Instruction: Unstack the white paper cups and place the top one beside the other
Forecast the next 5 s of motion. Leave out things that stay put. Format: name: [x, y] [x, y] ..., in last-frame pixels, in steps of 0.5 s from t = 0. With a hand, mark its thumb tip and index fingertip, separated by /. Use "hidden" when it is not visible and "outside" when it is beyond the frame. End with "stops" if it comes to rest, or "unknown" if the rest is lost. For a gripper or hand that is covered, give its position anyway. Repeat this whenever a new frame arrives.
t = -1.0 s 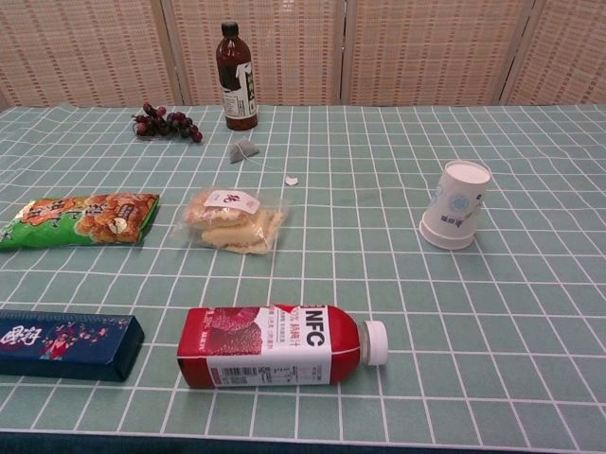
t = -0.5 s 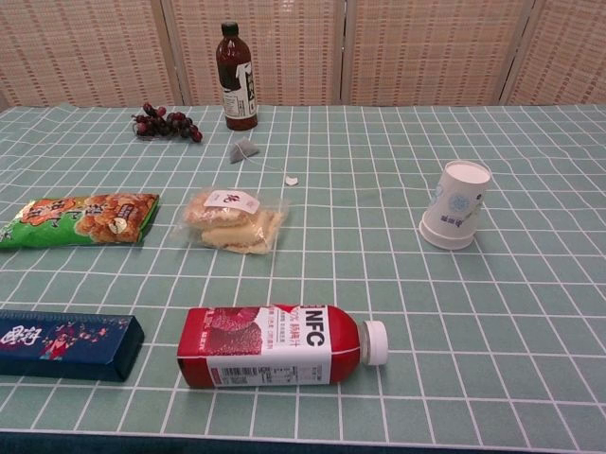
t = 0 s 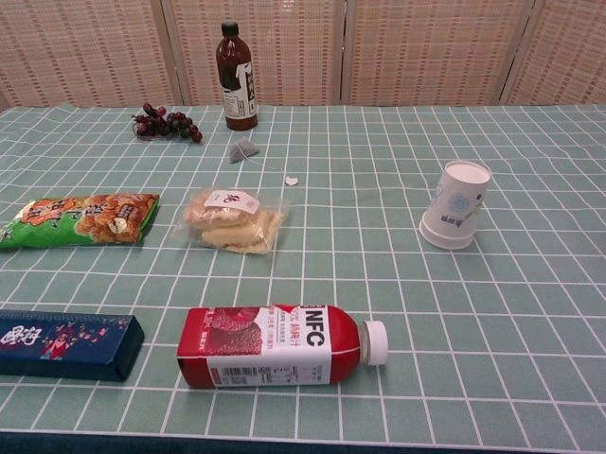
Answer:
white paper cup with round blue motif and text: [456, 201] [456, 201] [456, 201] [456, 201] [456, 201] [456, 201] [456, 201] [455, 201] [454, 193] [459, 186] [466, 192]
white paper cup with blue flower: [453, 210] [453, 210] [453, 210] [453, 210] [453, 210] [453, 210] [453, 210] [452, 210] [450, 202] [455, 195] [462, 201]
five-fingered robot hand: outside [572, 190]/[515, 110] [531, 169]/[484, 113] [509, 175]/[467, 133] [494, 185]/[454, 146] [486, 188]/[450, 150] [478, 191]/[445, 160] [473, 191]/[445, 165] [472, 183]/[447, 156] [478, 176]/[451, 149] [485, 183]/[457, 155]

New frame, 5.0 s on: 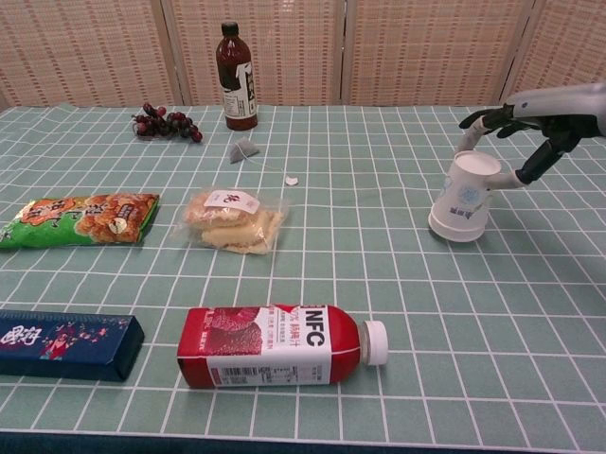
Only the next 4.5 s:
white paper cup with round blue motif and text: [466, 192] [473, 158] [478, 153] [542, 130] [579, 153] [558, 196] [536, 203] stops
white paper cup with blue flower: [462, 201] [469, 169] [460, 206] stops
five-fingered robot hand: [485, 183]/[457, 155] [497, 149]/[467, 118] [500, 144]/[471, 113] [576, 119]/[538, 88] [602, 145]/[575, 114] [578, 188]/[550, 160] [557, 194]/[529, 160] [572, 188]/[533, 129] outside outside

